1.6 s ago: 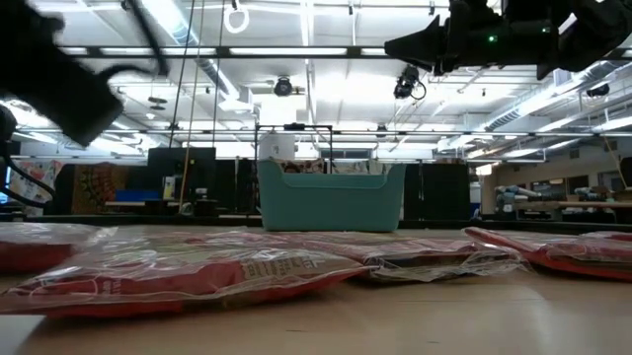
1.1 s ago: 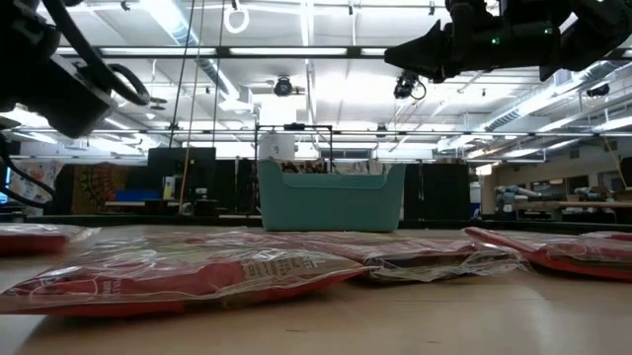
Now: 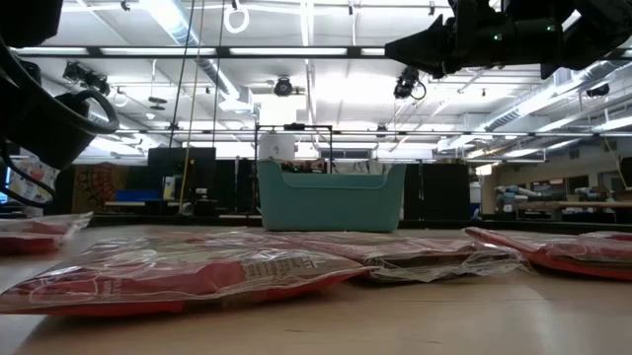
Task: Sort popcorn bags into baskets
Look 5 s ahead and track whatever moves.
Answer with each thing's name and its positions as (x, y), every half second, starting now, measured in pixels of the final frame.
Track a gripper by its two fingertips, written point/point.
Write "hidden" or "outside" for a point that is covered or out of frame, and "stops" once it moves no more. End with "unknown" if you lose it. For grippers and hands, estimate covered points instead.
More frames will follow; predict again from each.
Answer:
red popcorn bag: (14, 235) (94, 195) (174, 156) (244, 127) (274, 139) (303, 151) hidden hidden hidden hidden hidden
robot's left gripper: outside outside (124, 109)/(124, 109) (246, 108)/(246, 108) (318, 93)/(318, 93) (309, 129)/(309, 129) (311, 143)/(315, 150) (355, 93)/(355, 82) (292, 91)/(284, 72) (226, 134)/(205, 104) (189, 220)/(158, 218)
robot's right gripper: (386, 48)/(386, 52) (386, 48)/(386, 51) (386, 51)/(386, 55) (391, 64)/(389, 70) (404, 95)/(403, 101) (418, 100)/(416, 105) (416, 97)/(415, 102) (412, 89)/(411, 92) (395, 71)/(394, 75) (388, 69)/(388, 72) (387, 63)/(387, 66)

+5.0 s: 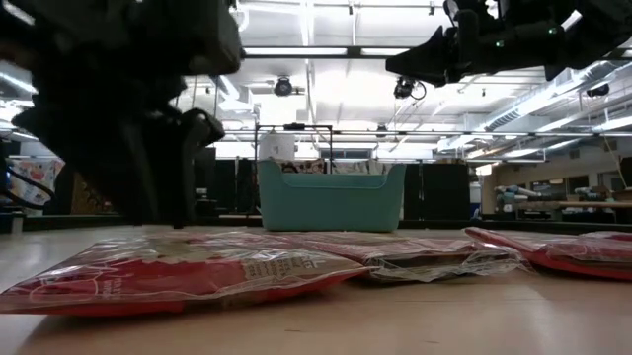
red popcorn bag: (180, 276) (168, 253) (161, 239) (161, 239) (164, 237) (165, 228) (180, 200) (198, 174) (213, 171) (226, 181) (250, 178)
robot's left gripper: (189, 220)/(158, 218) (144, 254)/(139, 259) (158, 188)/(147, 194) (147, 212)/(100, 240) (144, 232)/(110, 255) (120, 248)/(119, 248) (155, 182)/(155, 182) (189, 141)/(189, 141) (206, 136)/(206, 136) (203, 135)/(201, 136) (192, 113)/(184, 120)
robot's right gripper: (387, 63)/(387, 66) (388, 74)/(387, 78) (391, 81)/(390, 85) (392, 80)/(390, 84) (392, 80)/(390, 84) (392, 79)/(390, 84) (382, 92)/(378, 95) (337, 138)/(332, 137) (262, 137)/(262, 131) (262, 150)/(262, 149) (296, 142)/(296, 140)

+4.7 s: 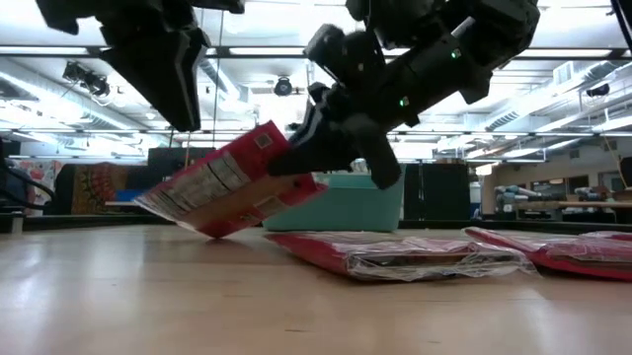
red popcorn bag: (231, 184) (262, 173) (293, 163) (319, 157) (325, 171) (331, 185) stops
red popcorn bag: (397, 256) (397, 256) (397, 256) (397, 256) (397, 256) (397, 256) (397, 256) (397, 256) (397, 256) (397, 256) (410, 256)
robot's left gripper: (197, 129)/(191, 132) (197, 100)/(191, 107) (194, 96)/(186, 103) (201, 96)/(193, 104) (204, 97)/(196, 105) (206, 98)/(198, 105) (217, 95)/(207, 101) (245, 91)/(231, 96) (297, 134)/(277, 143) (302, 201)/(275, 220) (318, 231)/(293, 257)
robot's right gripper: (272, 166)/(272, 163) (308, 113)/(307, 110) (318, 110)/(317, 108) (338, 146)/(336, 143) (367, 157)/(363, 149) (365, 134)/(363, 125) (335, 104)/(334, 98) (349, 113)/(345, 110) (388, 106)/(385, 105) (421, 100)/(418, 101) (425, 86)/(421, 88)

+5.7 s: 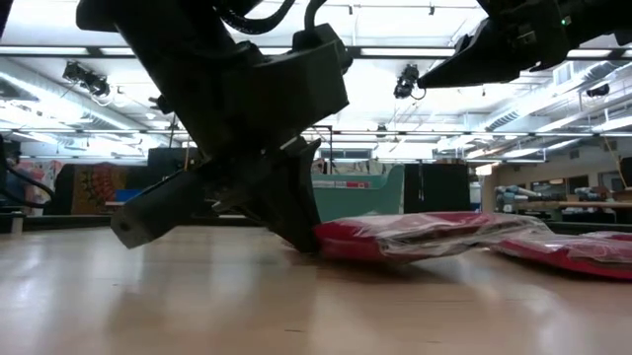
red popcorn bag: (413, 237) (371, 169) (336, 133) (319, 153) (326, 179) (329, 184) stops
red popcorn bag: (578, 254) (578, 254) (578, 254) (578, 254) (578, 254) (578, 254) (578, 254) (578, 254) (491, 257) (358, 261) (336, 260)
red popcorn bag: (620, 240) (620, 240) (620, 240) (620, 240) (620, 240) (620, 240) (620, 240) (620, 240) (585, 244) (528, 250) (515, 249)
robot's left gripper: (310, 258)/(308, 260) (289, 168)/(289, 168) (310, 115)/(310, 115) (297, 148)/(297, 148) (311, 141)/(316, 146) (322, 133)/(318, 132) (296, 136)/(287, 137) (262, 166)/(253, 169) (251, 103)/(245, 101) (257, 137)/(245, 134) (269, 138)/(245, 133)
robot's right gripper: (423, 83)/(419, 84) (422, 81)/(418, 82) (419, 79)/(416, 80) (418, 78)/(415, 79) (420, 83)/(417, 83) (458, 127)/(450, 130) (494, 152)/(477, 156) outside/(626, 210) (585, 246)/(562, 245) (423, 166)/(412, 165) (391, 181)/(383, 176)

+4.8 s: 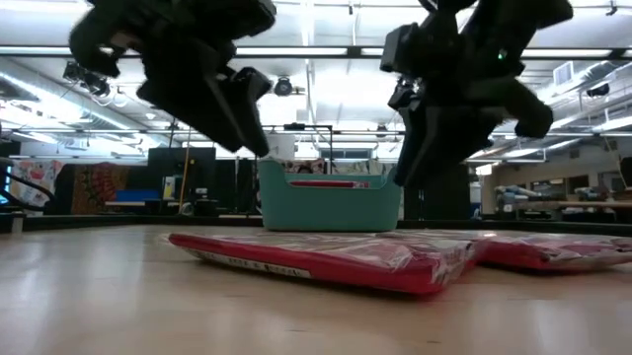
red popcorn bag: (336, 260) (336, 260) (336, 260) (336, 260) (336, 260) (337, 256) (335, 228) (329, 171) (323, 114) (328, 148) (326, 178)
robot's left gripper: (266, 152)/(244, 148) (253, 127)/(229, 122) (245, 114)/(225, 102) (241, 172)/(208, 193) (238, 193)/(190, 229) (236, 235)/(193, 275) (218, 254)/(216, 256) (264, 106)/(263, 106) (287, 104)/(287, 105) (300, 138)/(300, 139) (303, 155)/(305, 162)
robot's right gripper: (408, 186)/(399, 181) (355, 138)/(351, 134) (349, 148)/(346, 144) (371, 109)/(369, 107) (376, 113)/(374, 111) (377, 108)/(375, 108) (382, 116)/(379, 117) (403, 123)/(401, 122) (423, 121)/(421, 120) (433, 116)/(429, 116) (435, 118)/(432, 118)

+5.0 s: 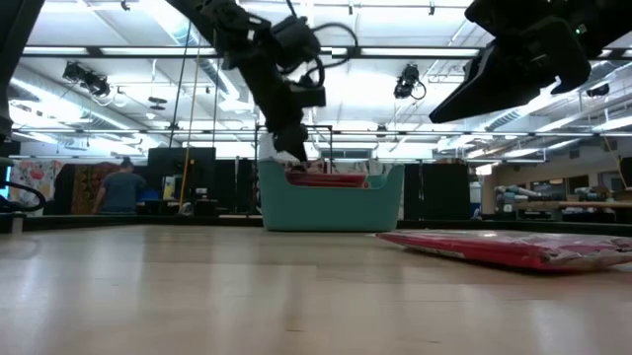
red popcorn bag: (515, 249) (515, 249) (515, 249) (477, 249) (430, 249) (382, 249) (375, 246) (379, 243) (353, 198) (334, 148) (328, 125)
robot's left gripper: (303, 155)/(305, 162) (355, 133)/(352, 134) (338, 133)/(330, 127) (305, 130)/(287, 120) (293, 197)/(269, 198) (321, 204)/(277, 242) (329, 238)/(293, 272) (304, 262)/(303, 263) (290, 156)/(290, 156) (305, 75)/(305, 75) (326, 57)/(326, 57)
robot's right gripper: (435, 118)/(432, 118) (455, 139)/(451, 141) (571, 242)/(554, 241) (430, 226)/(417, 221) (446, 185)/(437, 179) (450, 160)/(444, 156) (443, 160)/(436, 156) (430, 149)/(424, 145) (415, 125)/(415, 120) (427, 130)/(428, 124) (433, 129)/(434, 123)

